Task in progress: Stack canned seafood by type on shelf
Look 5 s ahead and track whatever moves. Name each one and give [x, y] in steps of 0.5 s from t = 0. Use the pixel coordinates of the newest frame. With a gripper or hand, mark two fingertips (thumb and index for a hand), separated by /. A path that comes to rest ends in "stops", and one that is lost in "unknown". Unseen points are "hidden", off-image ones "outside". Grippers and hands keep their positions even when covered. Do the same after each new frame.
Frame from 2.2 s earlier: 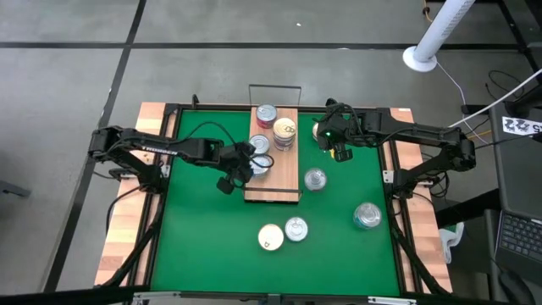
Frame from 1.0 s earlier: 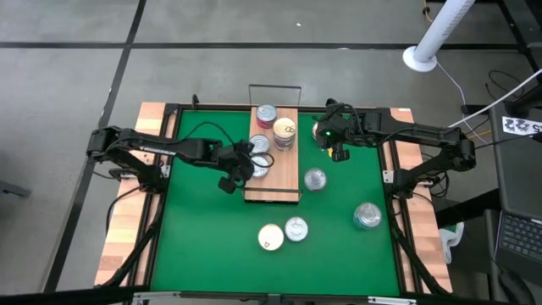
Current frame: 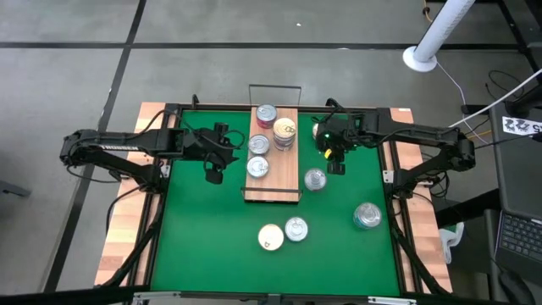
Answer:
silver-lidded can: [315, 180] [315, 180] [315, 180] [315, 177] [315, 175] [315, 172] [315, 170] [314, 168] [314, 165] [315, 150] hidden
robot's right gripper: [325, 157]/[326, 150] [329, 183]/[328, 175] [323, 192]/[321, 184] [321, 194]/[318, 185] [320, 189]/[319, 181] [320, 181]/[320, 181] [320, 181]/[320, 181] [319, 178]/[319, 178] [320, 173]/[320, 173] [320, 160]/[320, 160] [319, 141]/[319, 141]

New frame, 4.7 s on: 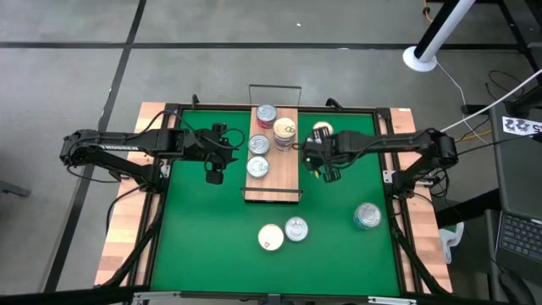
silver-lidded can: [315, 142] hidden hidden [291, 102] [275, 102] [268, 106] [269, 103] [268, 104] stops
human hand: outside outside outside outside [306, 303]/[300, 297] [302, 303]/[294, 292] [303, 300]/[294, 289] [302, 300]/[294, 289] [304, 294]/[294, 285] [305, 285]/[293, 276] [303, 280]/[291, 272]
robot's right gripper: [320, 153]/[320, 153] [319, 131]/[319, 131] [311, 115]/[311, 115] [298, 110]/[298, 110] [282, 108]/[282, 108] [274, 113]/[274, 113] stops

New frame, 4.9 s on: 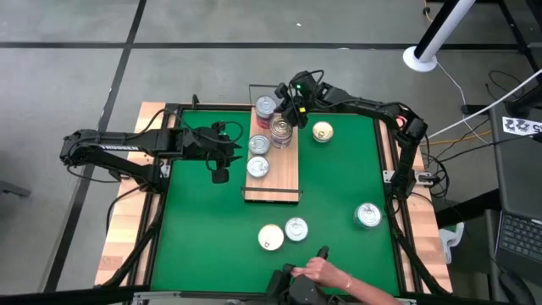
human hand: [303, 280]/[291, 272] [303, 280]/[290, 272] [302, 279]/[290, 270] [311, 278]/[300, 267] [331, 285]/[324, 272] [368, 301]/[367, 288] outside outside outside [360, 303]/[356, 301] [361, 303]/[357, 302]
robot's right gripper: [276, 110]/[276, 110] [277, 111]/[277, 111] [277, 111]/[276, 109] [280, 102]/[278, 99] [294, 90]/[293, 86] [327, 102]/[328, 98] [327, 131]/[327, 127] [330, 140]/[330, 137] [328, 142]/[328, 134] stops

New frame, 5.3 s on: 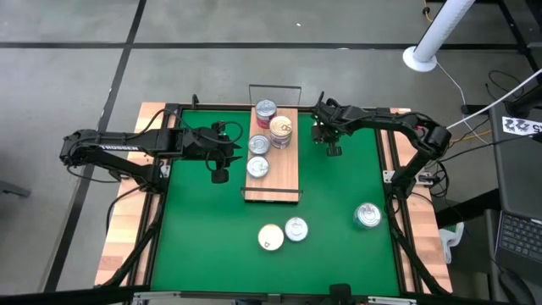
gold-lidded can with green label: [322, 132] [322, 136] [321, 140] stops
robot's right gripper: [326, 139]/[326, 138] [328, 141]/[328, 141] [324, 149]/[324, 149] [333, 151]/[333, 151] [345, 148]/[343, 137] [351, 140]/[347, 127] [330, 139]/[331, 126] [325, 141]/[323, 128] stops

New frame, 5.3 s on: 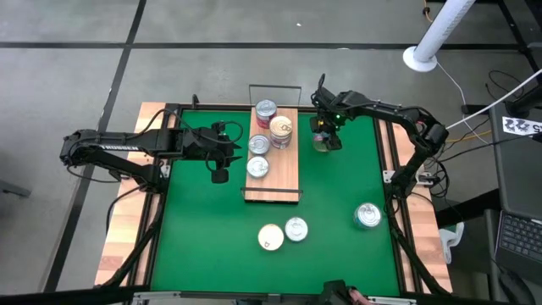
gold-lidded can with green label: [322, 141] [322, 145] [323, 149] [324, 153] [310, 155] [297, 158] [290, 165] [288, 165] [286, 164] [287, 158] [287, 158]
robot's right gripper: [322, 143]/[320, 131] [325, 144]/[324, 133] [328, 146]/[328, 139] [326, 153]/[328, 146] [316, 160]/[317, 156] [301, 155]/[304, 152] [294, 163]/[296, 159] [292, 163]/[295, 159] [291, 162]/[294, 157] [291, 159]/[297, 152] [297, 164]/[304, 156]

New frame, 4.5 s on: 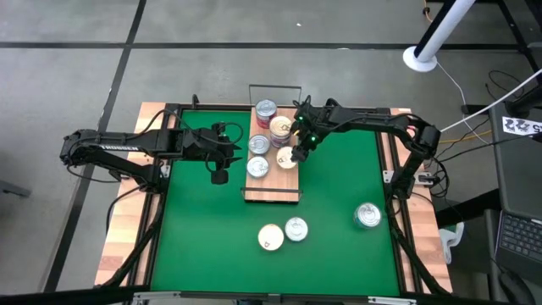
robot's left gripper: [242, 150]/[242, 158] [242, 150]/[242, 158] [246, 150]/[247, 158] [258, 174]/[256, 183] [272, 233]/[268, 242] [275, 256]/[271, 264] [267, 246]/[263, 253] [265, 241]/[262, 248] [265, 242]/[264, 244] [269, 242]/[269, 242] [275, 237]/[275, 237]
robot's right gripper: [291, 159]/[297, 152] [297, 164]/[304, 156] [305, 164]/[311, 155] [310, 153]/[316, 142] [313, 183]/[315, 167] [315, 239]/[309, 220] [313, 252]/[306, 235] [298, 249]/[292, 234] [297, 248]/[291, 233] [297, 247]/[290, 233] [292, 244]/[288, 230]

